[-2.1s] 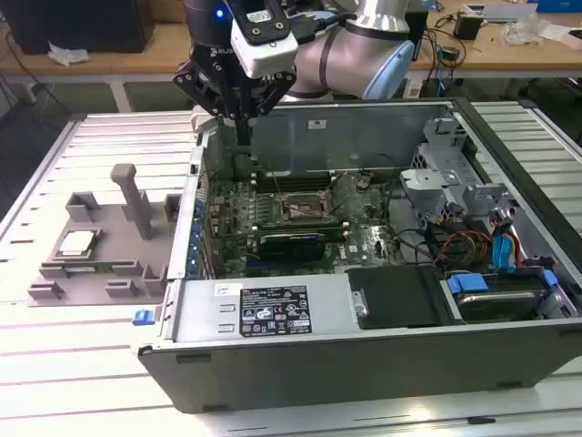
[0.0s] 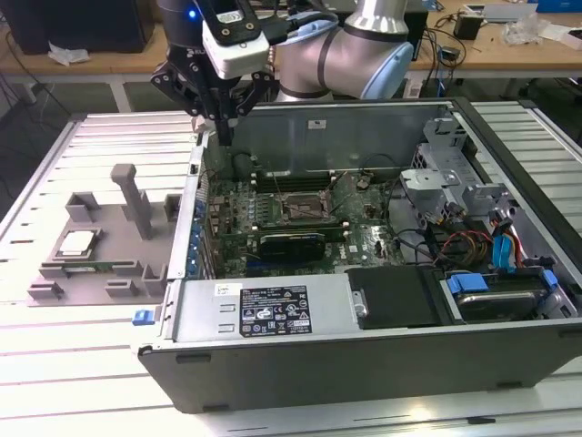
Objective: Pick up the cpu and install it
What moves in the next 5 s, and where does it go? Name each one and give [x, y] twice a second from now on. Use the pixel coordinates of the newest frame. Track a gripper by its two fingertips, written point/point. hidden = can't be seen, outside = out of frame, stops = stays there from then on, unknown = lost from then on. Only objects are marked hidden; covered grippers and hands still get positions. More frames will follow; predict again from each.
gripper: [230, 142]/[229, 142] [224, 142]/[223, 142] [211, 142]/[211, 142] [201, 143]/[200, 143] [193, 143]/[192, 143] [178, 143]/[177, 143] [167, 143]/[166, 143] [153, 144]/[153, 144] [142, 144]/[141, 144] [130, 144]/[130, 144] [118, 144]/[117, 144]

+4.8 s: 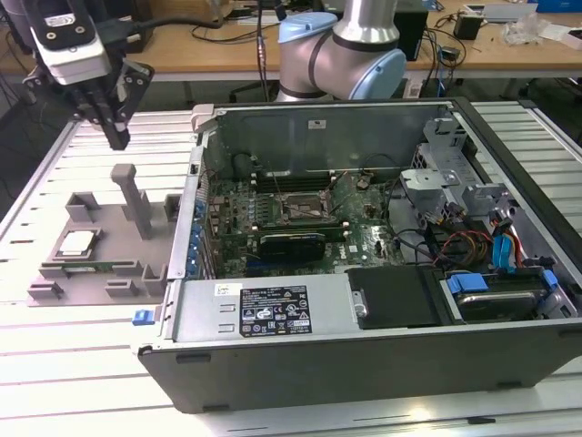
gripper: [124, 144]/[123, 144] [110, 146]/[109, 146] [93, 154]/[93, 154] [77, 169]/[77, 169] [73, 176]/[72, 176] [72, 175]/[71, 175] [74, 177]/[74, 177] [75, 178]/[74, 178] [75, 178]/[74, 178] [75, 178]/[74, 178] [69, 180]/[68, 180]

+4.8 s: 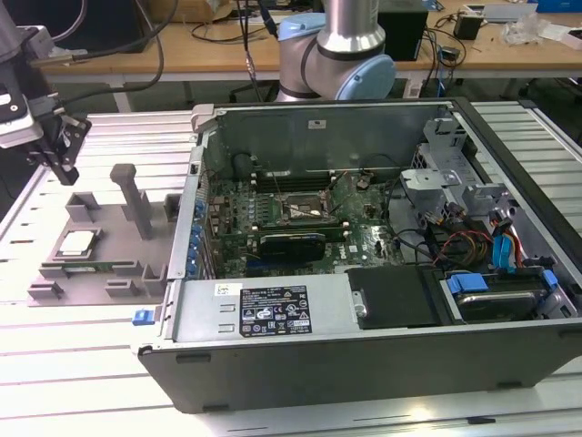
gripper: [71, 179]/[70, 179] [65, 180]/[65, 180] [59, 181]/[59, 181] [50, 182]/[49, 182] [51, 188]/[50, 188] [56, 197]/[56, 197] [61, 204]/[61, 204] [66, 211]/[65, 211] [69, 218]/[69, 218] [73, 223]/[72, 223] [74, 229]/[74, 229]

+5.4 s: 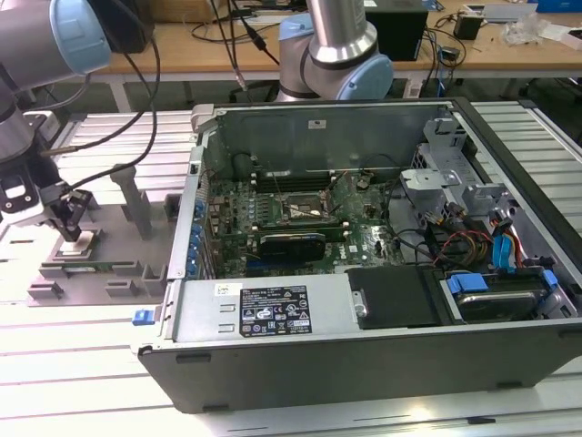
gripper: [73, 236]/[72, 236] [73, 237]/[72, 237] [81, 237]/[64, 237] [91, 237]/[52, 237] [93, 241]/[55, 241] [95, 243]/[57, 243] [95, 244]/[57, 244] [93, 245]/[55, 244] [93, 244]/[54, 243] [97, 242]/[59, 242] [97, 242]/[59, 241]

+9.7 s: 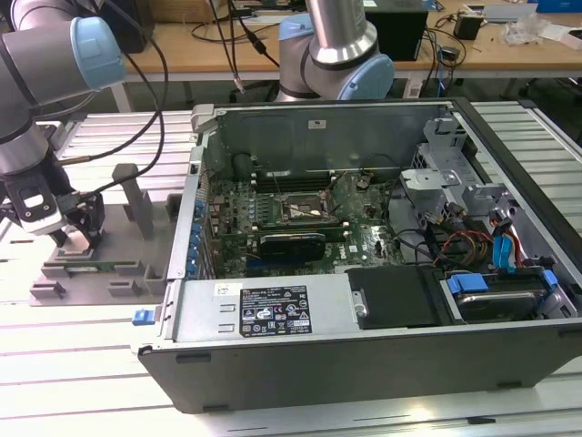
square silver CPU: [78, 241] [76, 238] [74, 235] [72, 232] [70, 229] [66, 224] [61, 217] [57, 210] [52, 204] [47, 197] [41, 188]
gripper: [93, 241]/[64, 241] [91, 238]/[62, 238] [91, 238]/[62, 238] [90, 236]/[61, 237] [86, 230]/[57, 230] [82, 224]/[52, 224] [78, 216]/[47, 216] [74, 210]/[43, 210] [69, 202]/[37, 202] [66, 196]/[33, 196] [62, 189]/[29, 189]

